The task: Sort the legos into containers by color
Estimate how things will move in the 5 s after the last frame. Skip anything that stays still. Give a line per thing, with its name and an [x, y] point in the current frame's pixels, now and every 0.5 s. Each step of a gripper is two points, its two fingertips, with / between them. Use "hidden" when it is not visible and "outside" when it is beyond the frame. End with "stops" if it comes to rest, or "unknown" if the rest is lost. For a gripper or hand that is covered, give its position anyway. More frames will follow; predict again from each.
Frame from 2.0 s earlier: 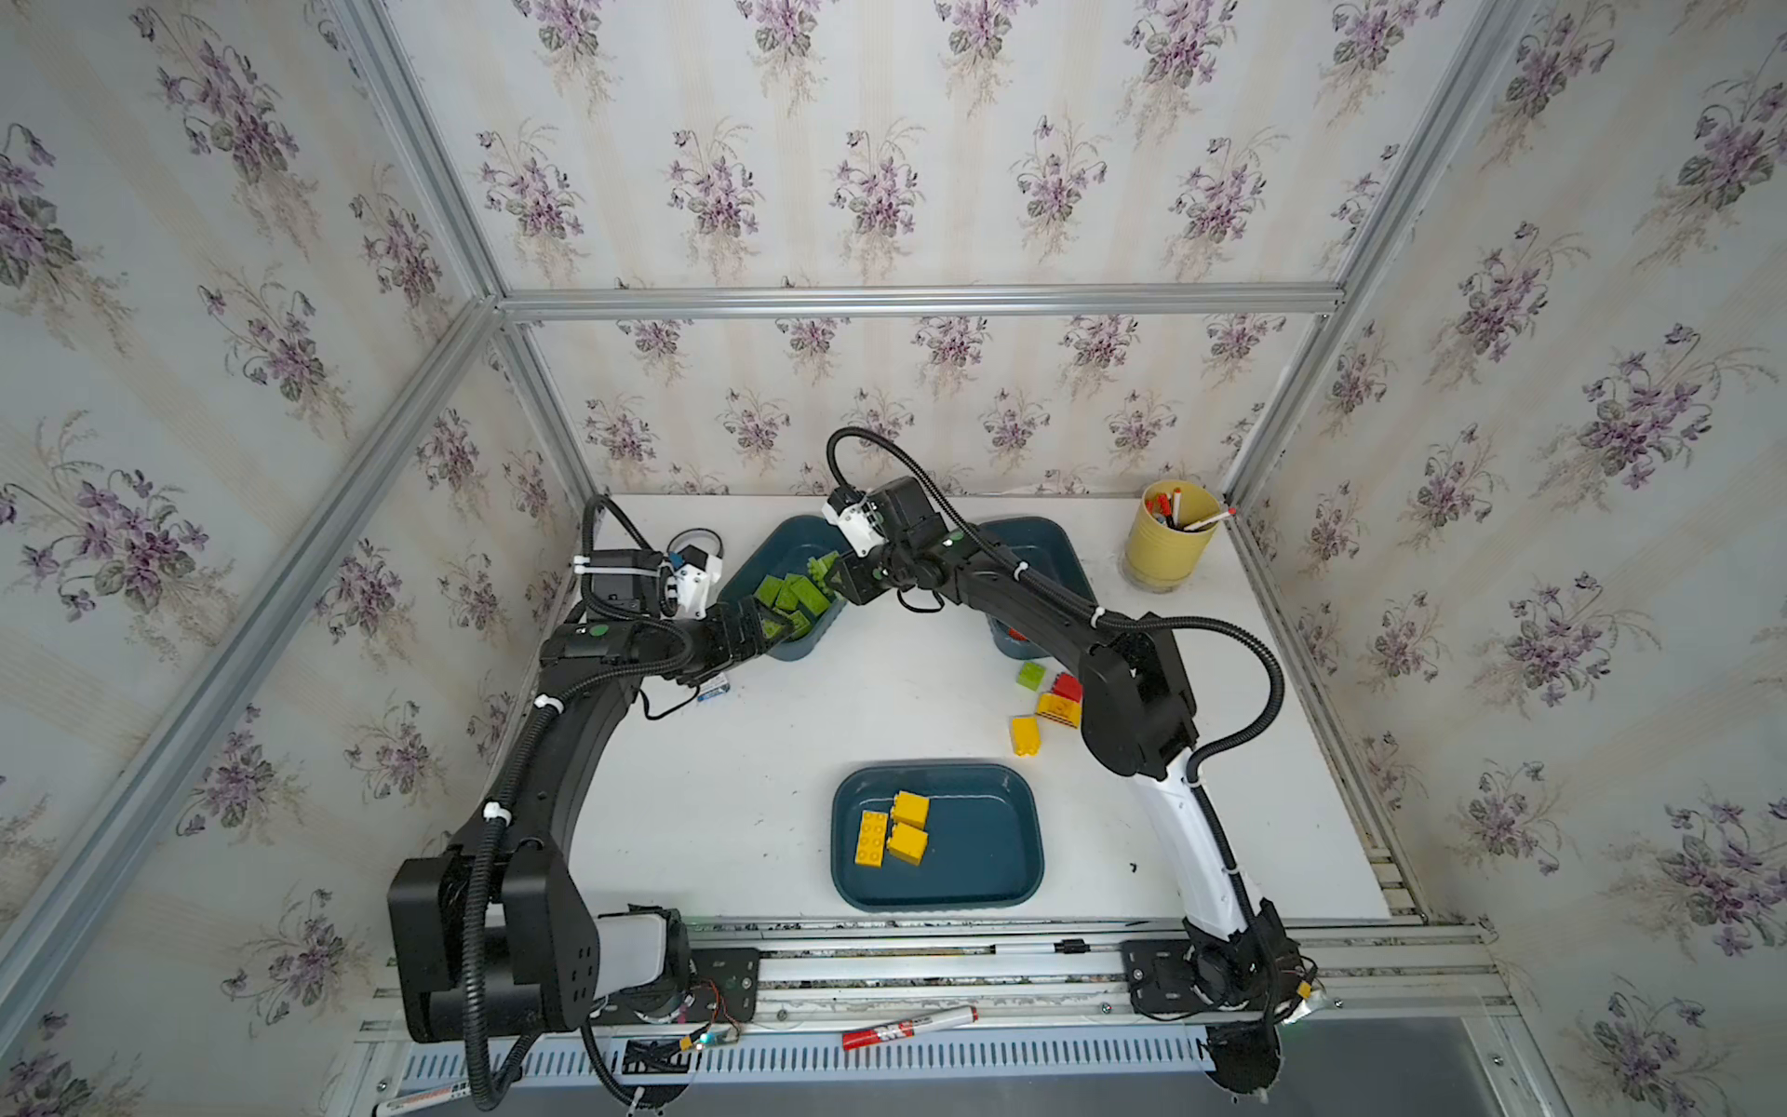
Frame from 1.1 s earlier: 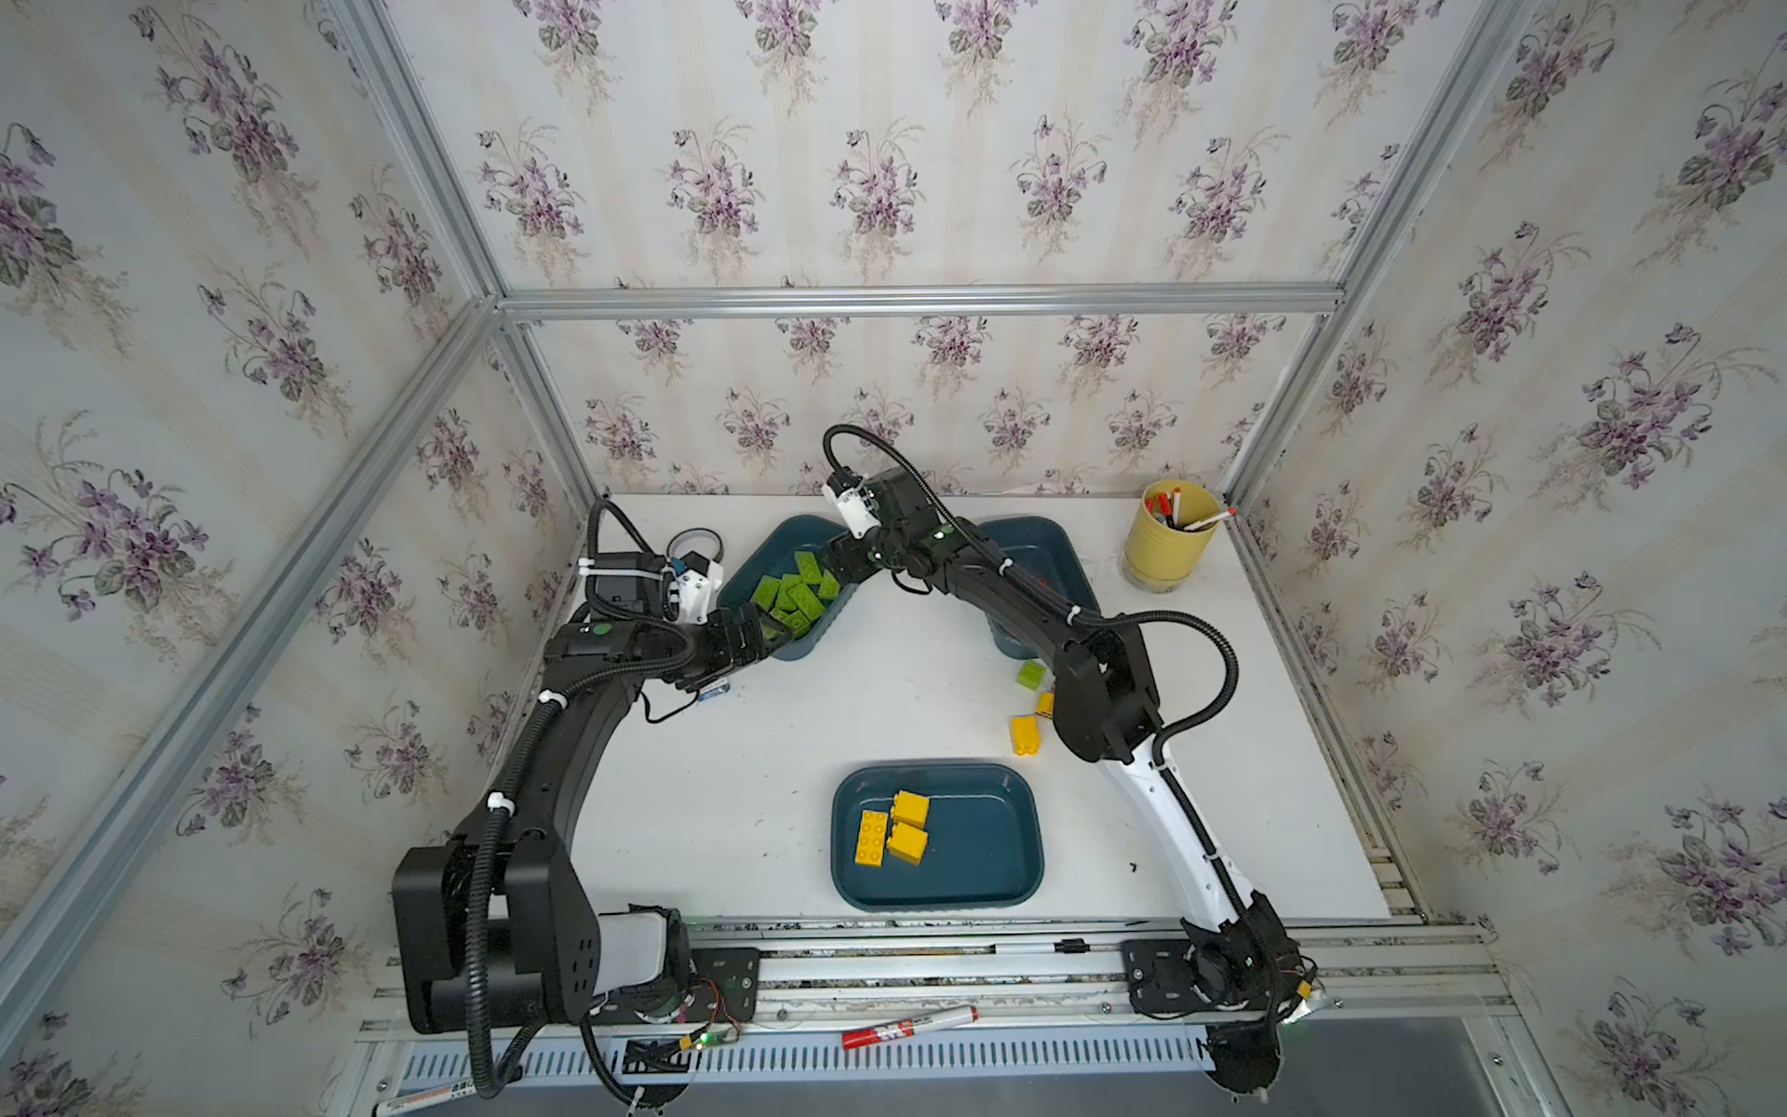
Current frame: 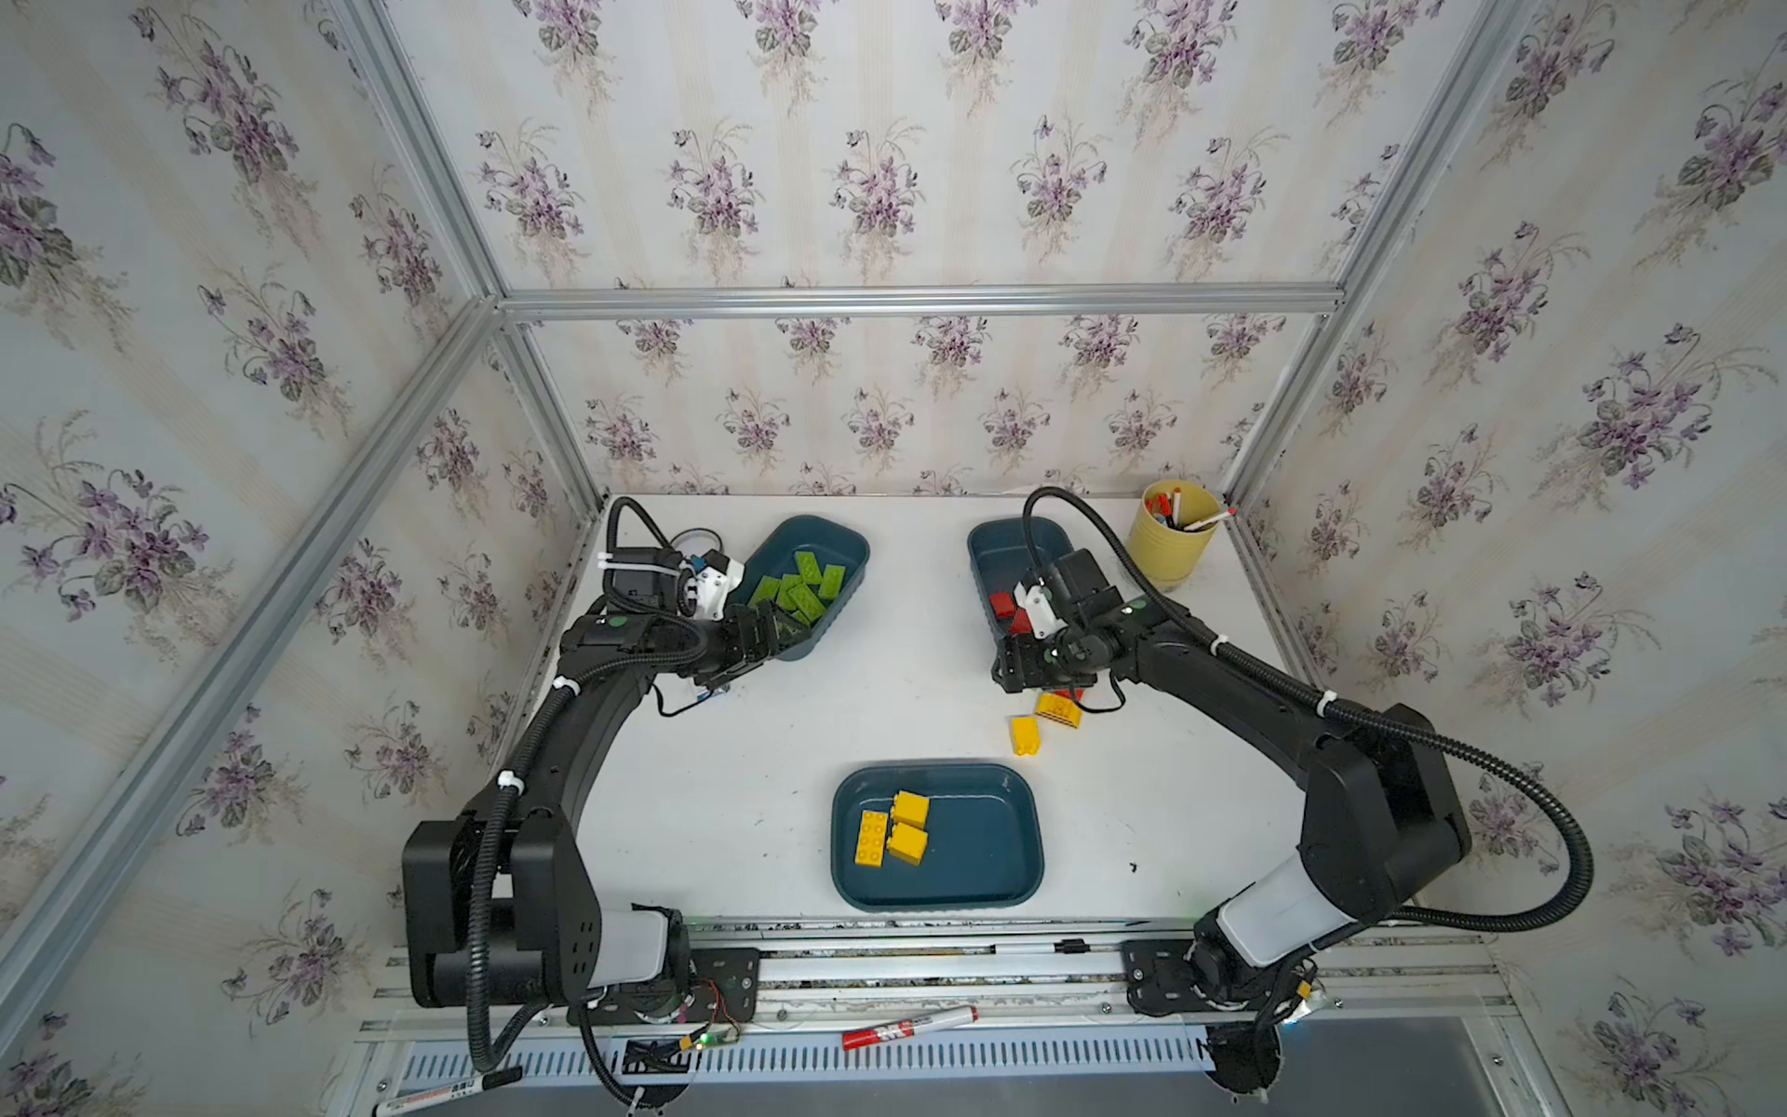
robot's right gripper: [992, 675]/[1038, 672] [1010, 676]/[1053, 688] [1010, 667]/[1047, 680] [1018, 667]/[1052, 678] [1029, 673]/[1057, 682] [1035, 673]/[1057, 679] [953, 651]/[975, 648] [832, 594]/[849, 587] [799, 573]/[817, 564] [850, 582]/[884, 567] [958, 703]/[1004, 691]

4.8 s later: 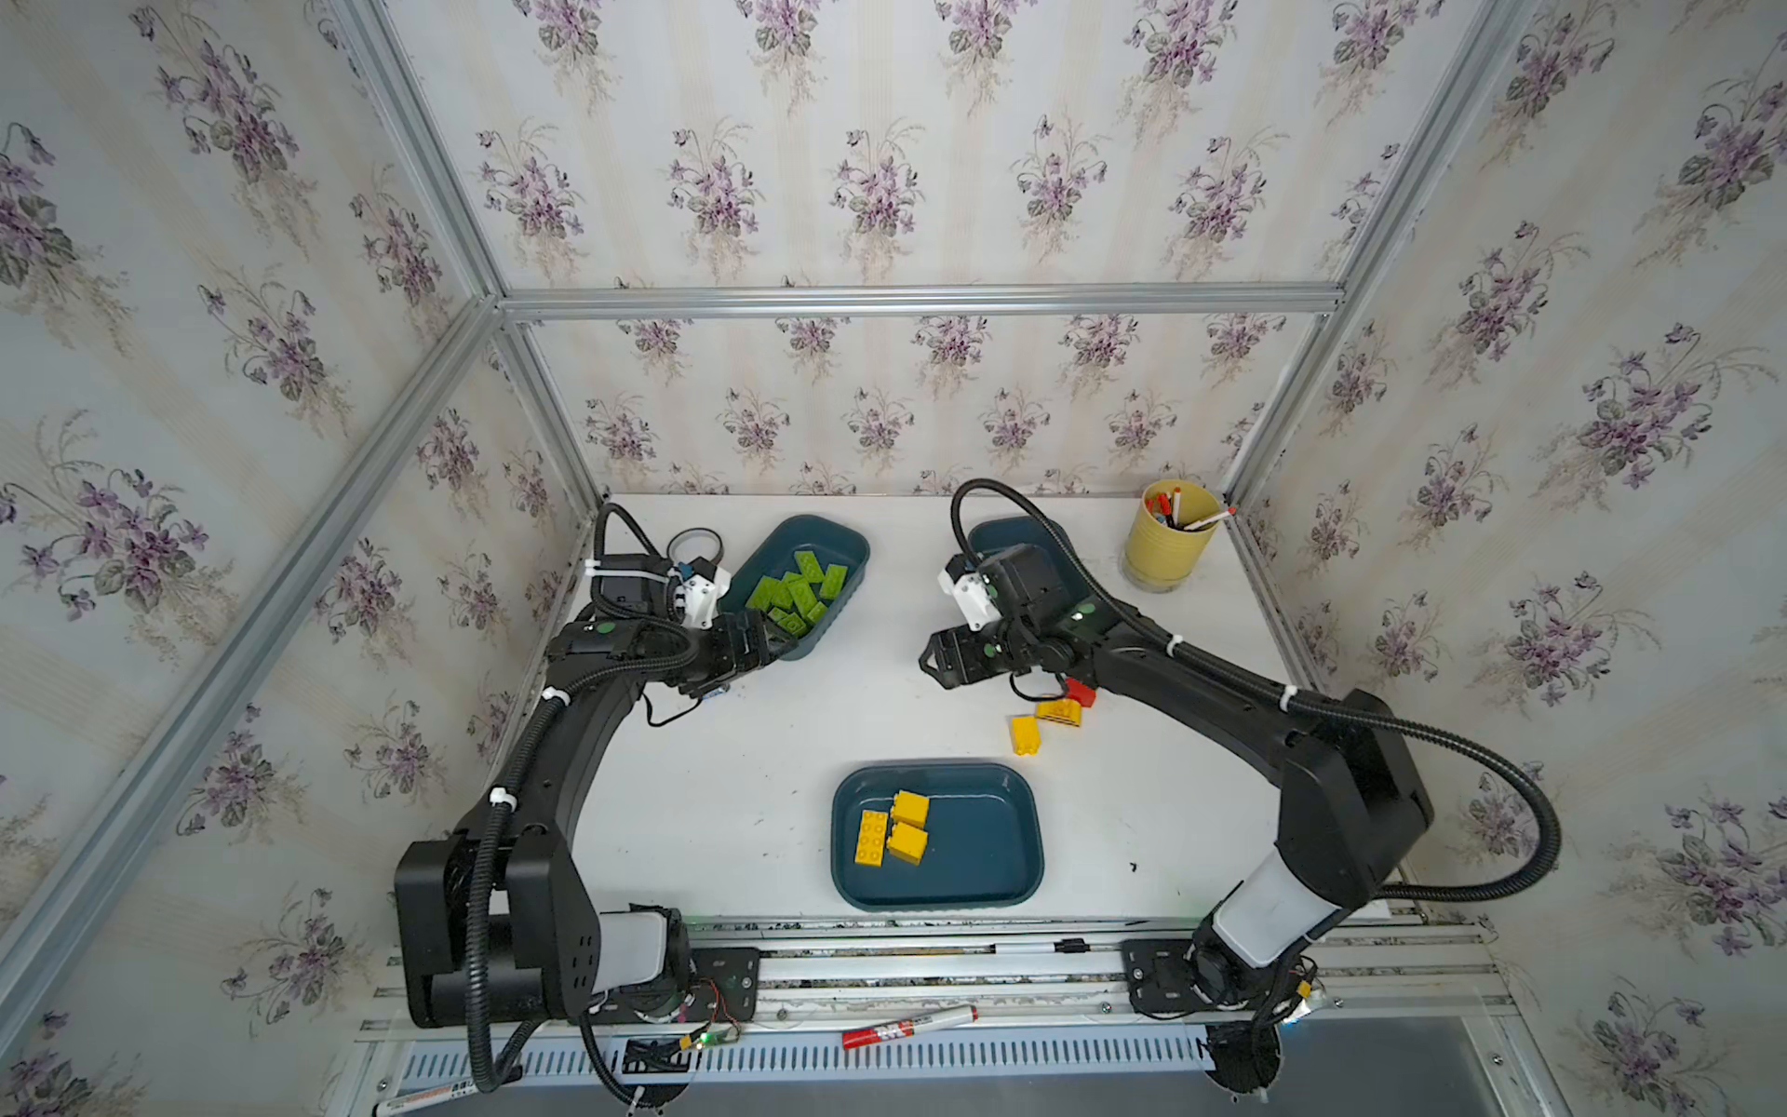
yellow lego brick: [1025, 734] [1025, 736] [1025, 737] [1009, 715] [967, 794] [954, 829] stops
robot's left gripper: [746, 666]/[795, 643] [753, 672]/[800, 648] [753, 677]/[800, 653] [755, 677]/[801, 653] [757, 677]/[804, 653] [768, 675]/[815, 652] [795, 672]/[840, 651] [800, 692]/[843, 672] stops
robot's right gripper: [921, 664]/[962, 652] [1010, 732]/[1057, 725] [1007, 734]/[1038, 731] [1002, 699]/[1024, 693] [958, 815]/[967, 792] [980, 774]/[1003, 727] [1048, 737]/[1073, 699] stops

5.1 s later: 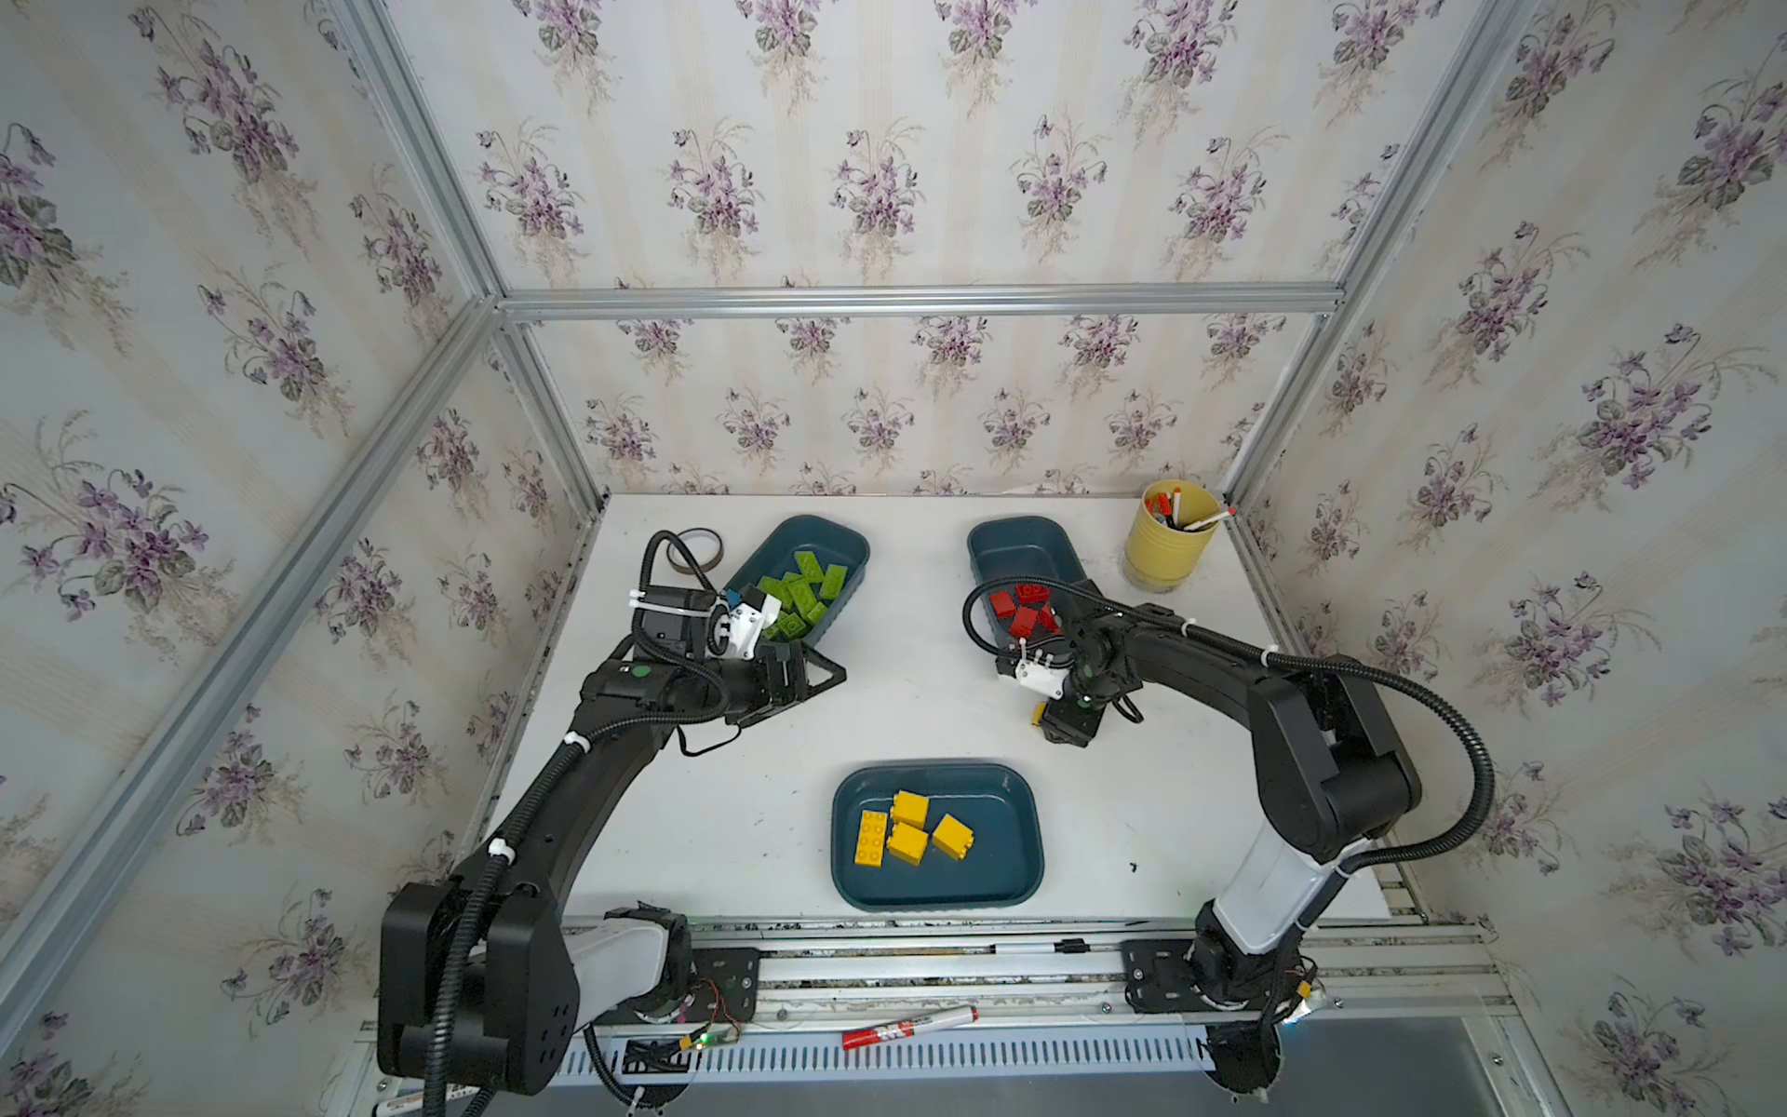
long yellow lego brick: [1053, 715] [1037, 699] [994, 755] [976, 801] stops
red lego brick: hidden hidden hidden [1078, 690] hidden hidden hidden hidden [1073, 676] [1038, 589] [1006, 565]
robot's left gripper: [801, 696]/[843, 675] [802, 697]/[845, 676] [801, 695]/[844, 674] [801, 695]/[844, 675] [801, 698]/[844, 677] [802, 694]/[845, 673] [804, 695]/[846, 675] [804, 697]/[846, 678] [803, 702]/[846, 682] [805, 670]/[846, 652] [802, 647]/[842, 624]
robot's right gripper: [1049, 741]/[1063, 708] [1044, 724]/[1052, 707] [990, 764]/[994, 740] [976, 821]/[976, 785] [1011, 750]/[1026, 705] [1059, 705]/[1080, 668] [1073, 709]/[1088, 671] [1068, 704]/[1078, 680] [1064, 687]/[1073, 669] [1031, 590]/[1045, 575] [1002, 565]/[1018, 555]

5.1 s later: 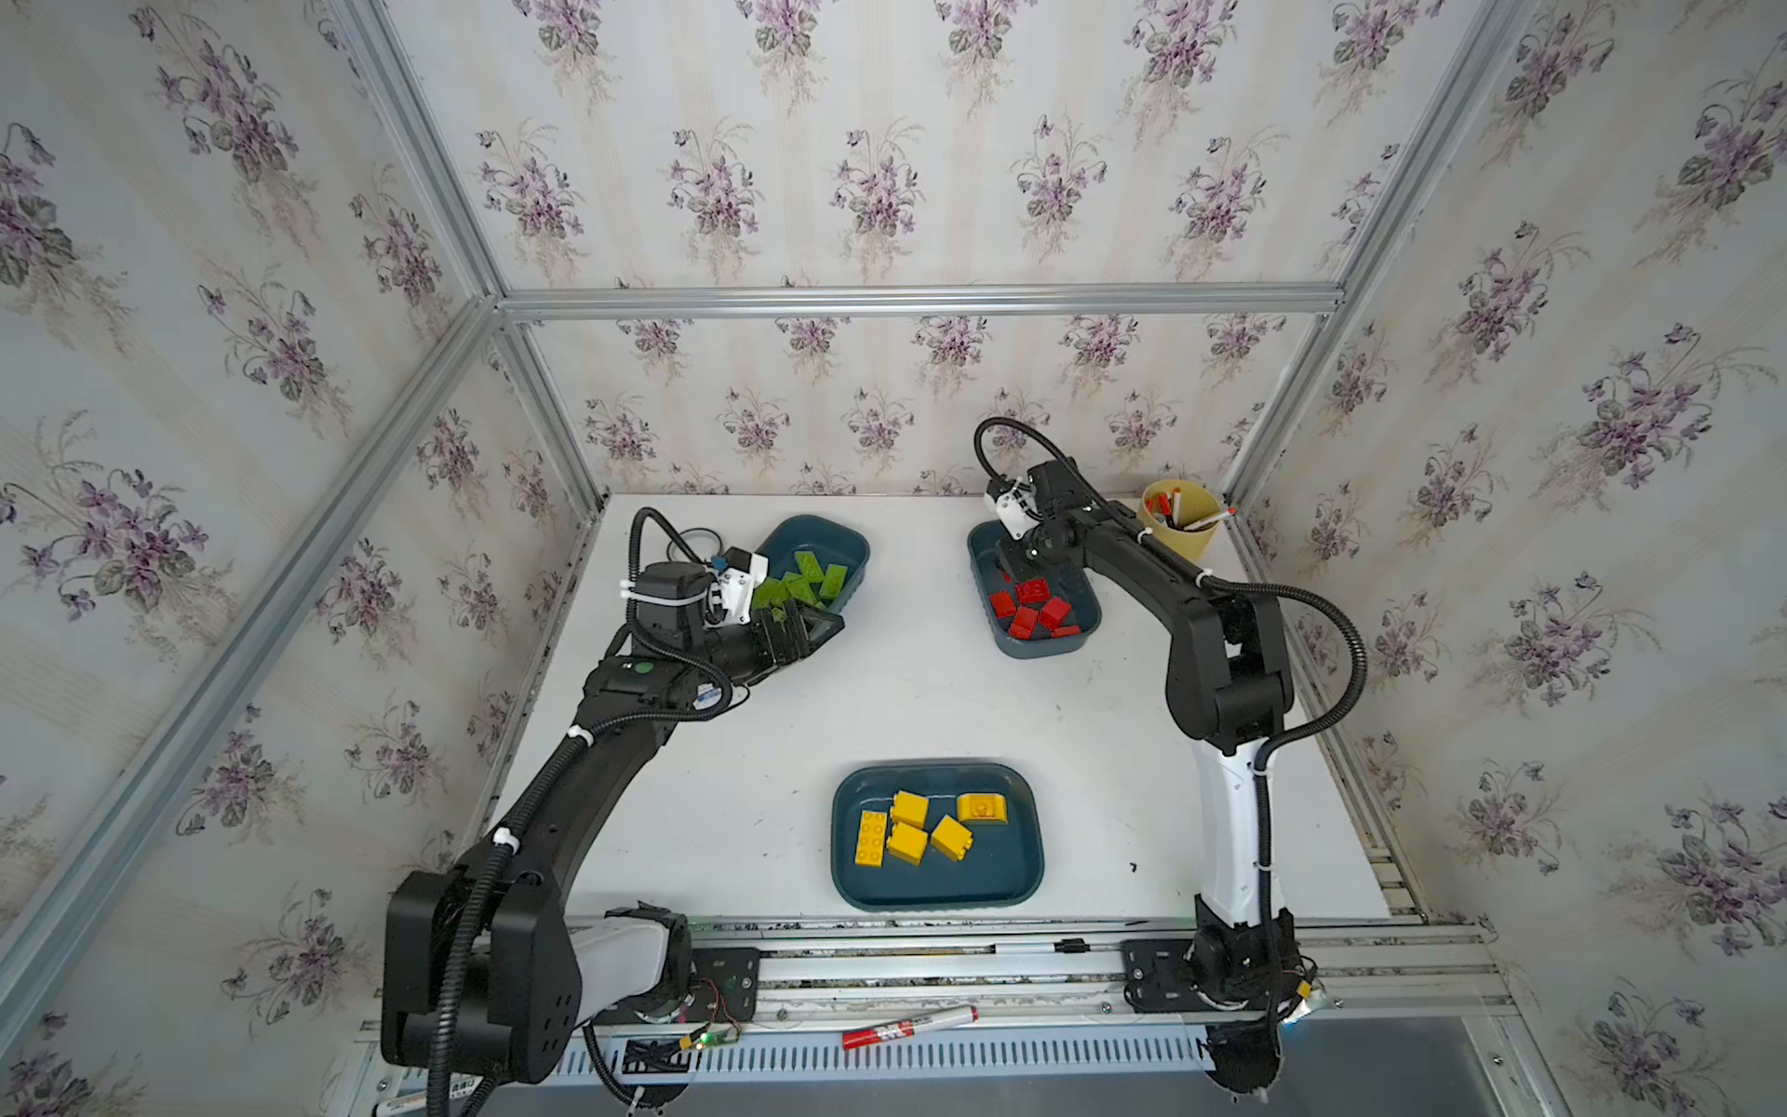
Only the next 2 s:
robot's left gripper: [802, 646]/[841, 623] [771, 627]/[815, 606] [671, 638]/[734, 621] [655, 665]/[719, 648] [672, 638]/[741, 634]
robot's right gripper: [999, 563]/[1016, 553] [1020, 560]/[1055, 546] [1083, 632]/[1146, 620] [1134, 668]/[1206, 673] [1107, 655]/[1174, 653]

